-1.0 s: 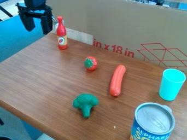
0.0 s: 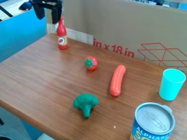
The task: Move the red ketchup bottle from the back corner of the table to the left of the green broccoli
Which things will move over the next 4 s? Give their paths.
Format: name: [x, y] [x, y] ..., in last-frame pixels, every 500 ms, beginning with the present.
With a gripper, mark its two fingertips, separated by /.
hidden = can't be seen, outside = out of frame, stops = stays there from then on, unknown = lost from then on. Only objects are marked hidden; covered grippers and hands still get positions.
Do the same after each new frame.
red ketchup bottle: [62, 34] [62, 34] [62, 34] [62, 29] [62, 24] [36, 48] [27, 60] [41, 68] [48, 69]
black robot gripper: [41, 19]/[56, 23] [48, 24]/[60, 27] [55, 28]/[65, 30] [54, 22]/[63, 23] [54, 16]/[62, 16] [30, 38]/[38, 40] [20, 49]/[29, 52] [33, 57]/[40, 59] [39, 59]/[47, 61]

